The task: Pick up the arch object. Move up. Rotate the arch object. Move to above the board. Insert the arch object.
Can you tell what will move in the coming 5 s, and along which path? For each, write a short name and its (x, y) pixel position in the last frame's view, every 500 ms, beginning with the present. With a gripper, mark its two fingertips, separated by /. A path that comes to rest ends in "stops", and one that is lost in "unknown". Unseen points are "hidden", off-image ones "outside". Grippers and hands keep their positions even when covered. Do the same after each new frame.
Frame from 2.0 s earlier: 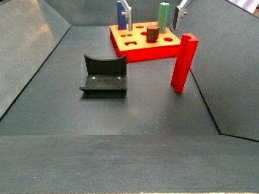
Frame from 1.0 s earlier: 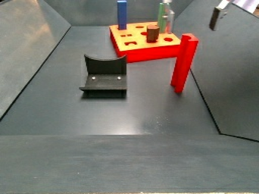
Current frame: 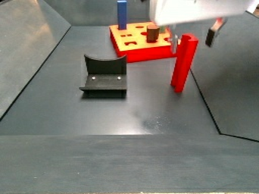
red arch peg: (184, 63) (188, 62) (187, 62) (189, 58) (186, 43) (176, 21) (170, 12) (169, 18) (168, 29) (165, 44) (163, 54)
gripper: (175, 53)/(205, 47) (182, 55)/(195, 52) (182, 54)/(196, 52) (183, 52)/(196, 50) (187, 36)/(201, 34) (172, 4)/(188, 3) outside outside (161, 16)/(177, 16) (158, 38)/(173, 37) (148, 47)/(178, 47)

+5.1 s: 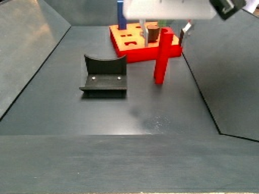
red arch peg: (163, 56) (163, 56) (162, 56) (162, 56) (162, 56) (162, 56) (162, 56) (162, 56) (163, 53) (165, 39) (168, 19)
gripper: (147, 45)/(178, 44) (150, 23)/(184, 24) (151, 16)/(187, 19) (153, 14)/(187, 21) (156, 13)/(184, 23) (160, 12)/(179, 24) (165, 12)/(174, 25) (164, 28)/(171, 41) (163, 44)/(166, 50) (166, 24)/(169, 30) outside/(174, 1)

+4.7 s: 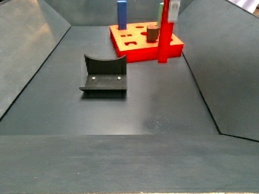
red arch peg: (166, 30) (169, 11) (171, 0) hidden hidden hidden hidden hidden hidden (129, 8) (133, 18)
gripper: (168, 12)/(171, 18) outside outside outside outside outside outside outside outside outside (128, 8)/(139, 7)

